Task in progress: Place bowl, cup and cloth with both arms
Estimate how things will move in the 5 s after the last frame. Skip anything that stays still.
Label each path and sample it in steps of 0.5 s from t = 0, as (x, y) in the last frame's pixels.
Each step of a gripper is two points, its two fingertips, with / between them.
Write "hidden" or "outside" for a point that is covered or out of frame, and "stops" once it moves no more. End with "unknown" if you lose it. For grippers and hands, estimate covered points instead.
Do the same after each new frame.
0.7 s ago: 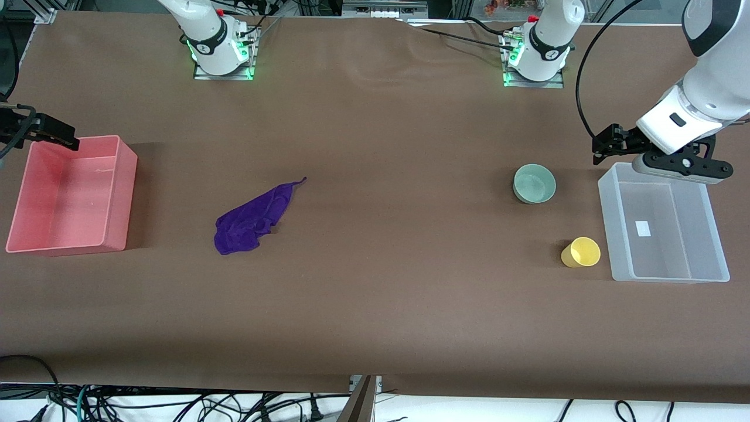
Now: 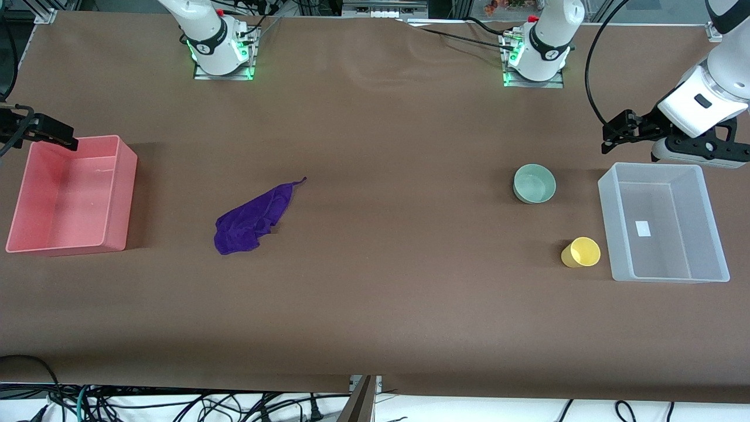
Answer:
green bowl: (534, 183) (534, 183) (534, 183) (534, 183) (534, 183) (531, 183) (575, 185) (641, 187) (650, 210) (643, 220) (643, 220)
purple cloth: (253, 218) (253, 218) (253, 218) (253, 218) (253, 218) (255, 218) (250, 221) (242, 225) (136, 202) (36, 152) (47, 155)
robot's left gripper: (604, 150)/(649, 156) (605, 150)/(649, 157) (580, 155)/(619, 160) (545, 179)/(577, 182) (536, 183)/(561, 197) (542, 192)/(548, 196) (562, 190)/(562, 190) (669, 200)/(670, 201) (660, 233)/(661, 234) (673, 227)/(694, 244) (620, 224)/(651, 249)
robot's right gripper: (24, 144)/(74, 146) (24, 145)/(75, 147) (33, 151)/(81, 153) (105, 191)/(145, 189) (182, 220)/(215, 217) (219, 234)/(248, 233) (235, 234)/(256, 233) (228, 236)/(231, 235) (104, 181)/(107, 180) outside (13, 154)/(16, 153)

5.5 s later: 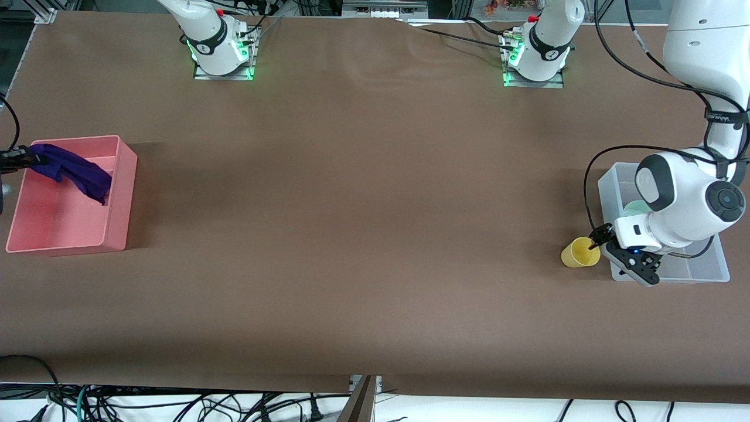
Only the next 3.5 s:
yellow cup: (580, 252) (580, 252) (607, 236) (643, 220) (659, 213) (646, 216) stops
purple cloth: (73, 170) (77, 169) (83, 180) (86, 185) stops
robot's left gripper: (592, 248)/(620, 270) (581, 254)/(591, 263) (606, 257)/(607, 258) (675, 219)/(676, 220) (661, 222)/(662, 223) (671, 218)/(695, 232) (635, 172)/(674, 178) (622, 135)/(669, 136)
robot's right gripper: (46, 161)/(48, 160) (51, 162)/(54, 161) (57, 174)/(65, 171) (30, 189)/(66, 177) (71, 191)/(115, 181) (9, 179)/(65, 172) (41, 157)/(91, 155) (50, 149)/(98, 148)

